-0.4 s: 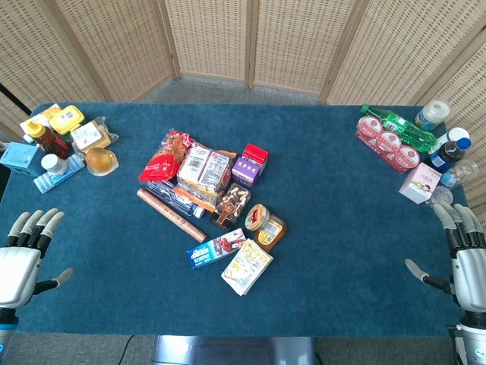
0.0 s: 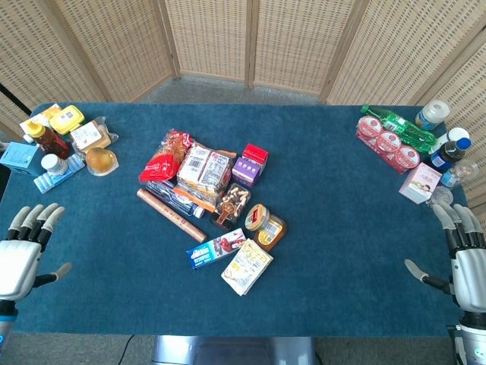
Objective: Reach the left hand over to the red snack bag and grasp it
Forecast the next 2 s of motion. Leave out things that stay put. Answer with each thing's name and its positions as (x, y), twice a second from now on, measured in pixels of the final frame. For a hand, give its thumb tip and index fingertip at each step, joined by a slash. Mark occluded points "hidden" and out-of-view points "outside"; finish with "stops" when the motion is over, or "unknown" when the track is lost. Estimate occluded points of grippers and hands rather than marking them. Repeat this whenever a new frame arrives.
left robot hand: (70, 265)/(64, 208) (77, 220)/(85, 166) (114, 195)/(138, 150) (147, 182)/(169, 144) (163, 178)/(172, 158)
right robot hand: (406, 261)/(434, 205) (409, 260)/(440, 205) (412, 261)/(445, 205) (416, 259)/(453, 203) (421, 259)/(460, 202)

